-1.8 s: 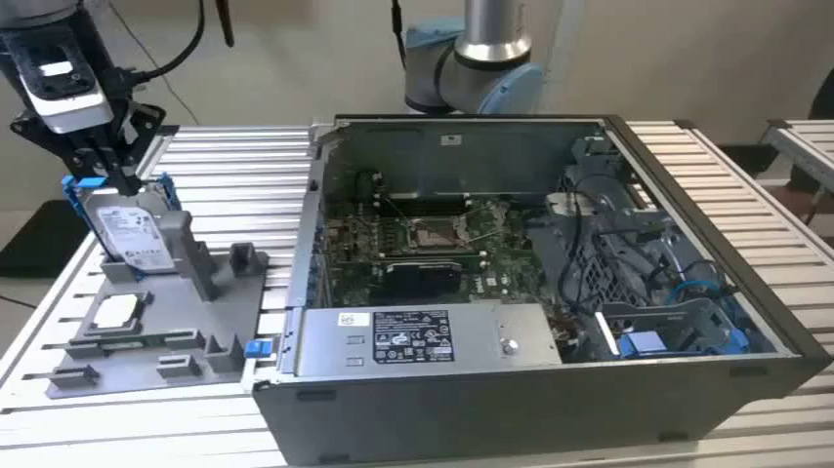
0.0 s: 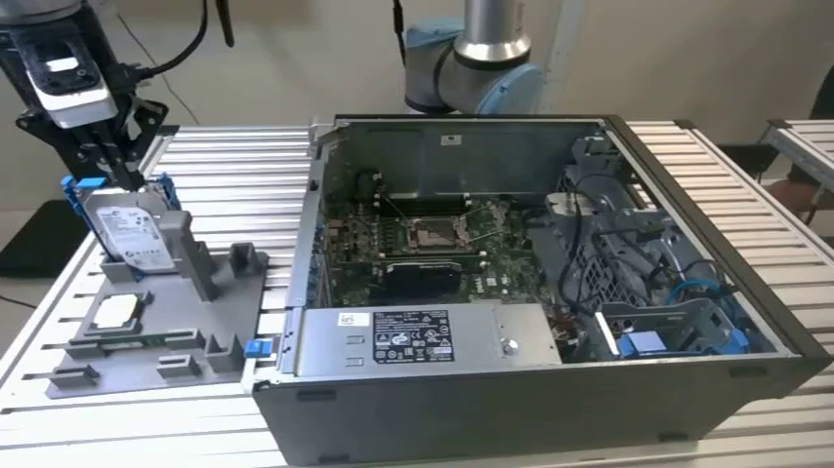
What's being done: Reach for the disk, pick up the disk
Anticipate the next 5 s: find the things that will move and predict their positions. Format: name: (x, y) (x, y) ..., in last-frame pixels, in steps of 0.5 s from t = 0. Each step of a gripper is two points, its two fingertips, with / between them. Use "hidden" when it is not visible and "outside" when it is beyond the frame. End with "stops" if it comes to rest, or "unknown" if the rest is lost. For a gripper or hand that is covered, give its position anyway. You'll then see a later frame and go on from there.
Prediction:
gripper: (137, 197)/(137, 197) (142, 185)/(142, 185) (133, 177)/(133, 177) (116, 174)/(116, 174) (101, 173)/(101, 173) (90, 173)/(90, 173) (81, 178)/(81, 178) (78, 184)/(78, 184) (85, 184)/(85, 184) stops

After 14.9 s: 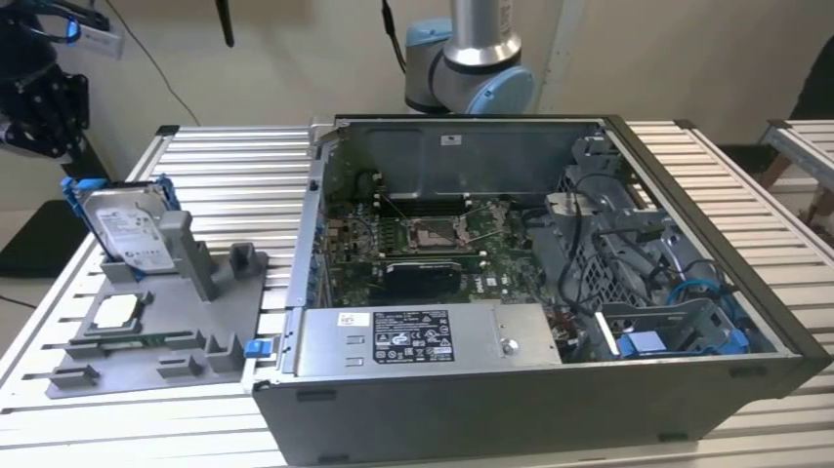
gripper: (85, 185)/(85, 185) (88, 183)/(88, 183) (86, 184)/(86, 184) (86, 184)/(86, 184) (85, 185)/(85, 185) (97, 153)/(61, 203) (98, 154)/(62, 205) (101, 160)/(68, 210) (105, 166)/(74, 216) (109, 172)/(79, 222) (111, 178)/(83, 228)

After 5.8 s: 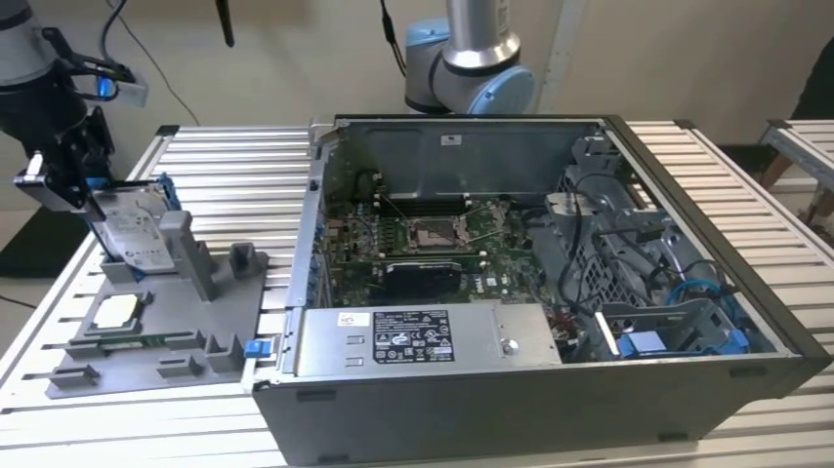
gripper: (114, 185)/(90, 236) (117, 191)/(93, 241) (120, 196)/(97, 246) (123, 198)/(101, 248) (126, 202)/(104, 252) (127, 205)/(106, 254) (127, 205)/(106, 255) (125, 220)/(114, 246) (122, 236)/(122, 236) stops

